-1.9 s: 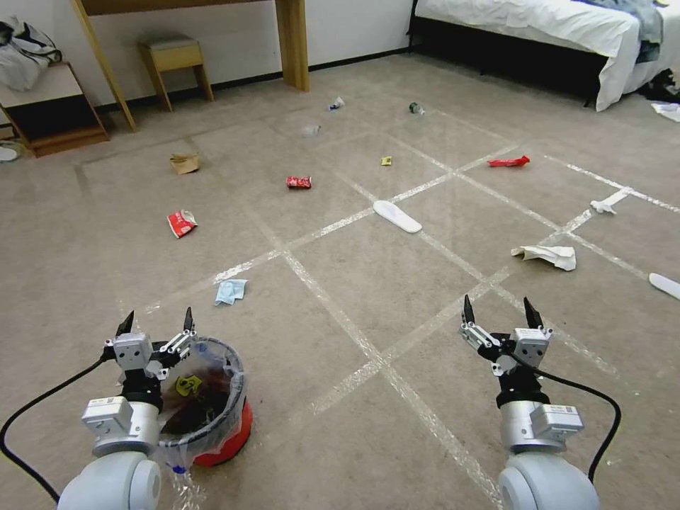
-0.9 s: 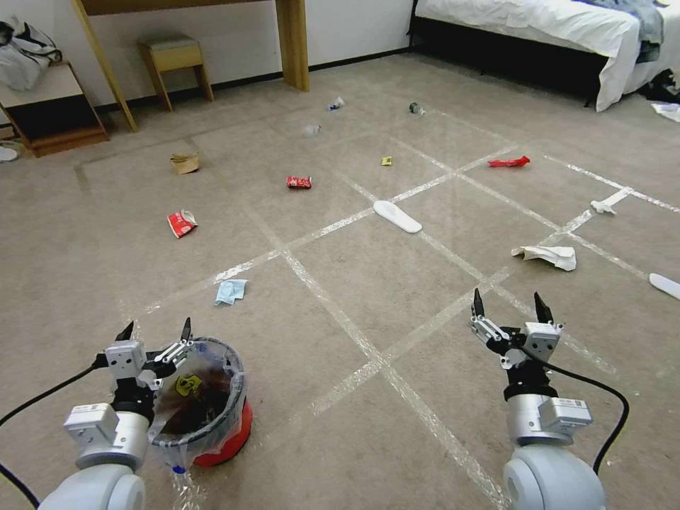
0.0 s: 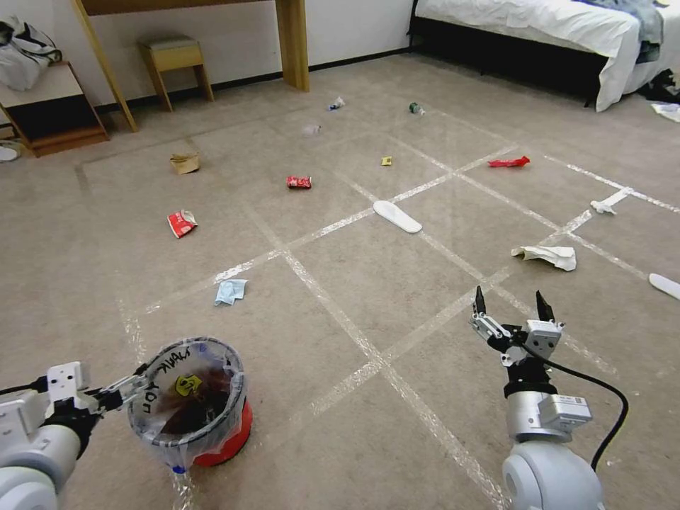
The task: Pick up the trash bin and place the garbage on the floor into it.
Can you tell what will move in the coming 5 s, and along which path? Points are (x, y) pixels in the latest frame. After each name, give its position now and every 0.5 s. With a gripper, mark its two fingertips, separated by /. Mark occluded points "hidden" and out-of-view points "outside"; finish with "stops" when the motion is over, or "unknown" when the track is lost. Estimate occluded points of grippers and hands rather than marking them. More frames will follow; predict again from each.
robot's left gripper: (87, 380)/(148, 365) (78, 394)/(137, 377) (92, 405)/(147, 387) (107, 413)/(159, 396) (112, 414)/(163, 397) (118, 416)/(167, 398) (122, 415)/(169, 398) (140, 408)/(165, 399) (153, 406)/(156, 406) (156, 412)/(158, 412) (157, 412)/(158, 412)

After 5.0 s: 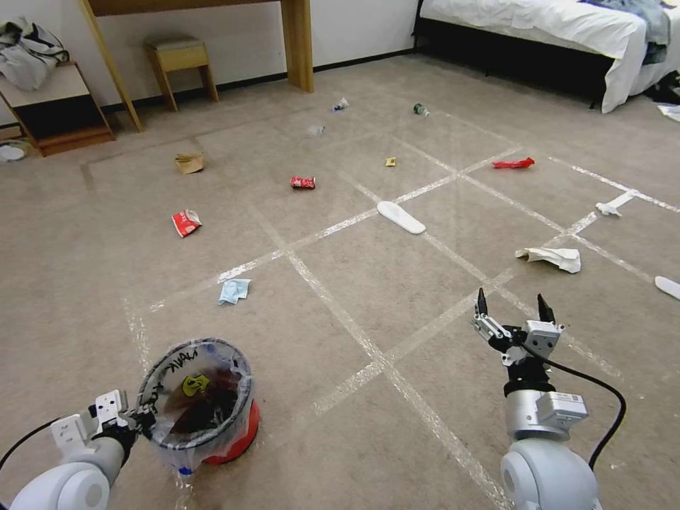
red trash bin with plastic liner: (199, 403) (209, 405) (200, 399) (191, 393) (182, 387) (179, 388) (177, 389) stops
robot's left gripper: (157, 412)/(158, 412) (164, 404)/(165, 403) (162, 391)/(163, 391) (154, 373)/(155, 372) (136, 380)/(136, 379) (126, 385)/(127, 385) (128, 388)/(128, 387) (130, 389)/(131, 389) (129, 389)/(129, 389) stops
robot's right gripper: (542, 298)/(483, 290) (545, 296)/(486, 289) (546, 295)/(486, 288) (547, 292)/(487, 285) (553, 294)/(493, 287) (558, 290)/(498, 282) (552, 292)/(493, 284) (551, 294)/(493, 286) (549, 295)/(491, 287) stops

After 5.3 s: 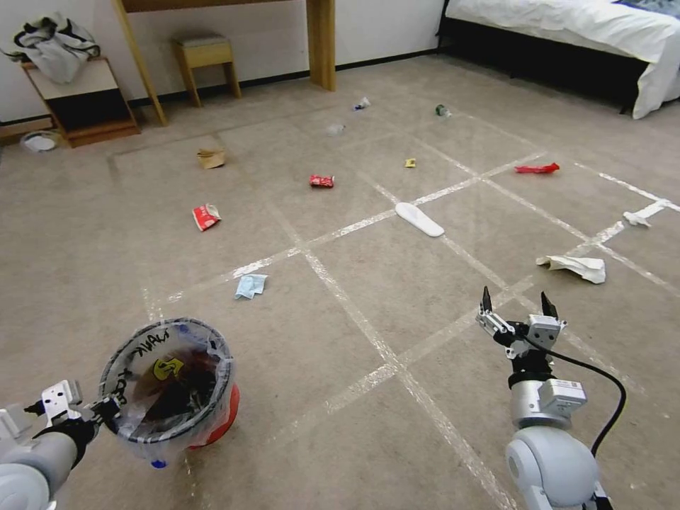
crumpled light blue wrapper: (251, 286) (256, 286) (261, 287) (262, 298) (258, 317) (267, 322) (289, 317) (311, 314) (325, 313) stops

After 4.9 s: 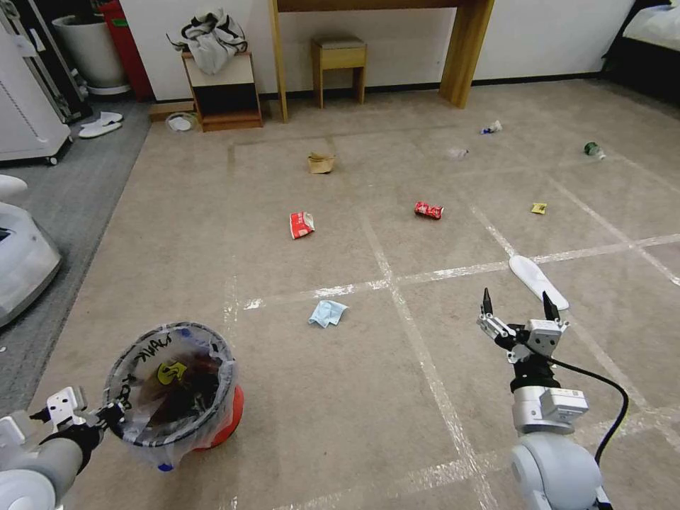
red trash bin with plastic liner: (173, 393) (168, 394) (165, 393) (162, 392) (161, 393) (164, 395) (163, 395) (163, 395) (163, 398) (163, 398) (155, 404)
crumpled light blue wrapper: (327, 312) (328, 316) (330, 326) (330, 347) (330, 374) (330, 397) stops
robot's left gripper: (125, 397)/(126, 396) (116, 396)/(117, 396) (115, 397)/(116, 397) (113, 397)/(113, 396) (113, 397)/(113, 397) (115, 399)/(116, 398) (114, 399)/(114, 399) (113, 399)/(114, 398) (114, 401)/(115, 401) (113, 400)/(114, 400) (105, 408)/(106, 408)
robot's right gripper: (546, 296)/(488, 291) (538, 295)/(481, 291) (536, 294)/(479, 291) (534, 294)/(478, 291) (533, 294)/(477, 291) (535, 295)/(479, 291) (535, 295)/(479, 291) (534, 294)/(478, 291) (529, 288)/(474, 286) (462, 305)/(416, 308) (404, 386)/(365, 391)

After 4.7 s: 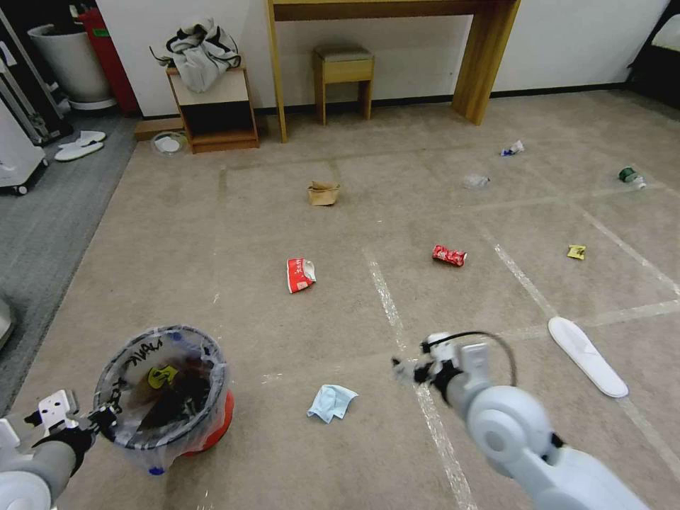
red trash bin with plastic liner: (164, 396) (149, 409) (140, 415) (136, 414) (134, 412) (134, 412) (134, 411) (136, 408) (143, 406) (155, 395) (167, 384)
crumpled light blue wrapper: (333, 402) (333, 402) (333, 402) (333, 402) (333, 402) (333, 400) (334, 398) (337, 392) (336, 357) (317, 292) (281, 264)
robot's left gripper: (115, 401)/(116, 400) (99, 413)/(100, 413) (86, 423)/(87, 423) (84, 420)/(85, 420) (82, 418)/(83, 418) (82, 418)/(82, 418) (83, 418)/(83, 418) (85, 417)/(85, 416) (91, 412)/(92, 412) (106, 397)/(106, 397) (120, 385)/(120, 384)
robot's right gripper: (435, 352)/(393, 357) (384, 399)/(345, 406) (353, 409)/(316, 420) (351, 396)/(316, 406) (350, 394)/(315, 405) (347, 394)/(324, 402) (339, 401)/(335, 402) (338, 398)/(338, 398) (344, 366)/(344, 366) (320, 286)/(320, 286) (288, 263)/(288, 263)

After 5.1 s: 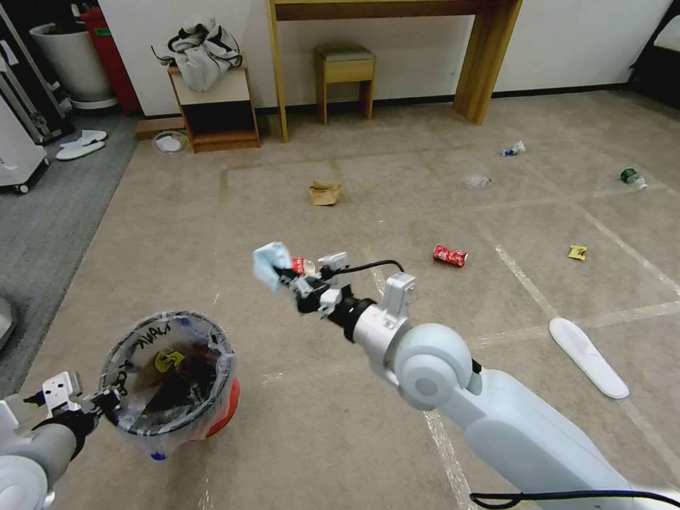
crumpled light blue wrapper: (273, 265) (172, 324) (174, 338) (177, 353) (179, 366) (182, 376) (185, 385) (187, 391) (188, 390) (186, 389) (181, 387)
robot's right gripper: (275, 269)/(275, 269) (185, 320)/(185, 320) (165, 346)/(165, 346) (181, 359)/(181, 359) (189, 364)/(189, 364) (196, 353)/(192, 356) (205, 343)/(175, 363) (209, 340)/(162, 373) (207, 318)/(156, 348) (233, 257)/(180, 277) (409, 183)/(363, 195)

